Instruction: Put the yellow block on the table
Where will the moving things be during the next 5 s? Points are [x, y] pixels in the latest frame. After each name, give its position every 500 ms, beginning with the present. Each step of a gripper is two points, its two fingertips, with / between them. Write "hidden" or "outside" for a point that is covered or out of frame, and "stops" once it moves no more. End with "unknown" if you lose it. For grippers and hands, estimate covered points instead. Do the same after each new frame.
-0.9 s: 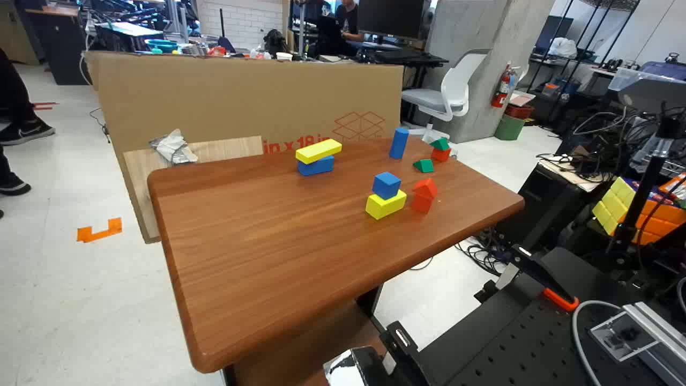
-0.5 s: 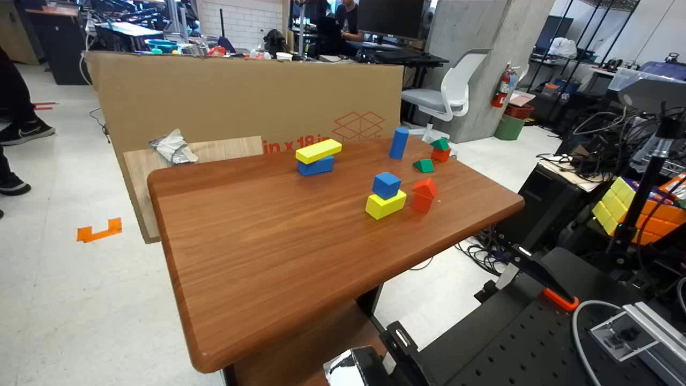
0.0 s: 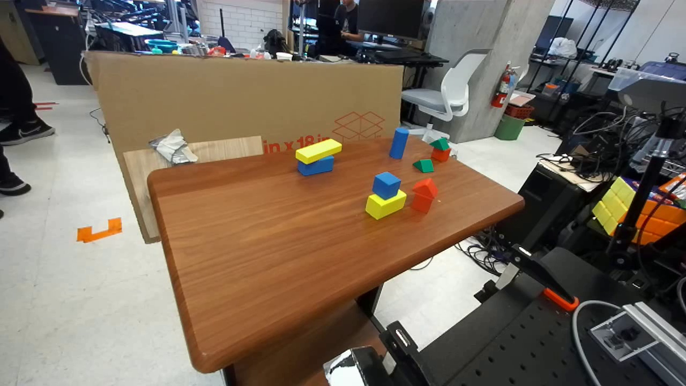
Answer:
gripper: outside outside outside outside [390, 34]/[324, 12] [338, 63]/[277, 30] [333, 104]/[284, 76] [340, 129]/[296, 104] [345, 137]/[304, 113] [345, 156]/[308, 134] [339, 161]/[310, 145]

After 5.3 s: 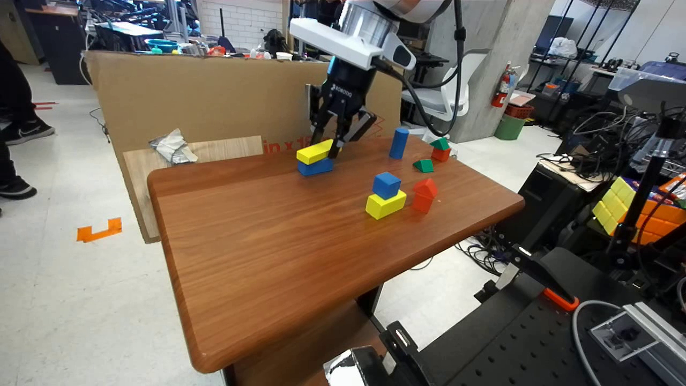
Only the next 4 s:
long yellow block: [318, 151] [329, 142] [340, 133] [363, 137] [393, 149] [390, 158] [390, 165] stops
gripper: [332, 159]/[314, 148] [329, 157]/[316, 149] [338, 141]/[324, 133] [382, 143]/[367, 136] [403, 155]/[388, 149] [400, 163]/[385, 158] [399, 169]/[385, 164] [398, 163]/[364, 154] [432, 114]/[380, 104]

